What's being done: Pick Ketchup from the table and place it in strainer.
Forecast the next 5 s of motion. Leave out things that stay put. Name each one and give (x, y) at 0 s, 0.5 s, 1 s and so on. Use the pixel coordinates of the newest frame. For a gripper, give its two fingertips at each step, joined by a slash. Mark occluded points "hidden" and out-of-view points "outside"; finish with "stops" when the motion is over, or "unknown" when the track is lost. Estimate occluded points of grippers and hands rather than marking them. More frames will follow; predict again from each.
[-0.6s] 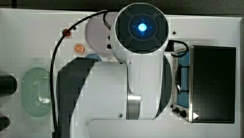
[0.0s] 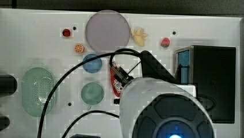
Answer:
red ketchup bottle: (117, 80) hidden hidden (117, 80) (117, 80) (117, 79) (117, 78) (113, 79) (86, 84) (48, 92) (38, 93)
gripper: (146, 100)/(125, 78) (130, 87)/(109, 75) (129, 85)/(108, 83) (131, 80)/(111, 81) (126, 83)/(110, 84) (125, 85)/(110, 86) (124, 85)/(112, 86) (123, 85)/(109, 87) (94, 80)/(78, 81) (48, 97)/(32, 99) (35, 106)/(20, 107)

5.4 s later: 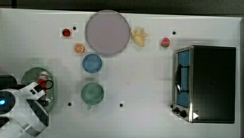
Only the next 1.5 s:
gripper: (43, 103)/(25, 102) (48, 96)/(29, 93) (55, 85)/(34, 80) (107, 78)/(88, 63)

